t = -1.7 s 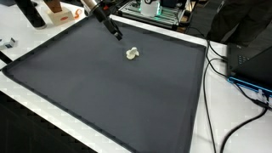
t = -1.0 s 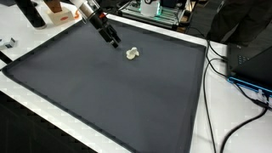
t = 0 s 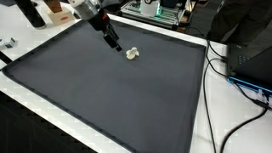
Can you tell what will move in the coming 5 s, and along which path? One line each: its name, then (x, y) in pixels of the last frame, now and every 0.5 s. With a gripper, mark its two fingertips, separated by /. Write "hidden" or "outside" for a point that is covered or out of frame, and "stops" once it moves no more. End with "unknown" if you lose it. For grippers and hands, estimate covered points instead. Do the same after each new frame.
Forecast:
gripper: (117, 40)/(120, 50) (119, 41)/(126, 53) (120, 44)/(132, 58) (124, 48)/(137, 61) (126, 48)/(138, 62) (129, 44)/(139, 59) (133, 42)/(142, 57) (135, 41)/(144, 56) (136, 36)/(146, 51) (132, 30)/(147, 44) (126, 19)/(145, 31)

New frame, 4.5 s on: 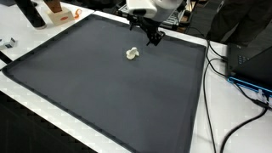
gripper: (131, 30)/(147, 44) (126, 19)/(145, 30) (125, 10)/(145, 19) (124, 18)/(146, 24) (126, 37)/(147, 36) (125, 46)/(142, 42) (125, 53)/(140, 47) (128, 56)/(137, 52) (130, 55)/(133, 54) stops

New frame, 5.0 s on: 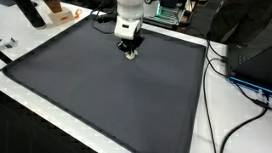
gripper: (130, 55)/(132, 54) (125, 56)/(136, 51) (122, 55)/(138, 49) (122, 46)/(140, 44) (121, 34)/(140, 35) (118, 33)/(134, 34) (118, 35)/(127, 37) (119, 40)/(122, 42) (121, 43)/(122, 47) (122, 44)/(122, 48) (121, 44)/(121, 49)

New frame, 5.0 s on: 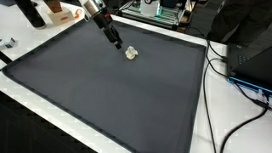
gripper: (121, 44)/(121, 49) (118, 42)/(119, 50) (118, 38)/(122, 49) (118, 36)/(127, 50) (120, 38)/(132, 53) (125, 40)/(137, 55) (128, 41)/(138, 56) (131, 43)/(139, 58) stops

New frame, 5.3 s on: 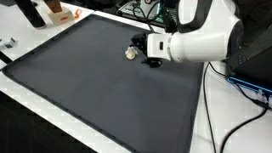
gripper: (131, 46)/(141, 61) (130, 42)/(145, 56) (132, 34)/(147, 48) (128, 28)/(144, 41) (128, 26)/(144, 38) (125, 30)/(137, 44) (125, 41)/(132, 54) (127, 44)/(133, 57) (129, 46)/(133, 57) (131, 50)/(132, 54) (131, 51)/(132, 53)

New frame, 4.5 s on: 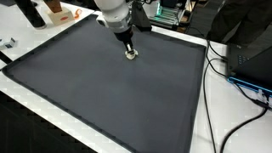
gripper: (131, 51)/(132, 54) (131, 51)/(132, 53) (131, 51)/(132, 53) (130, 46)/(133, 57) (129, 44)/(134, 57) (121, 40)/(128, 49) (118, 41)/(122, 44) (120, 44)/(123, 45) (123, 46)/(124, 46) (123, 45)/(122, 46) (123, 44)/(120, 47)

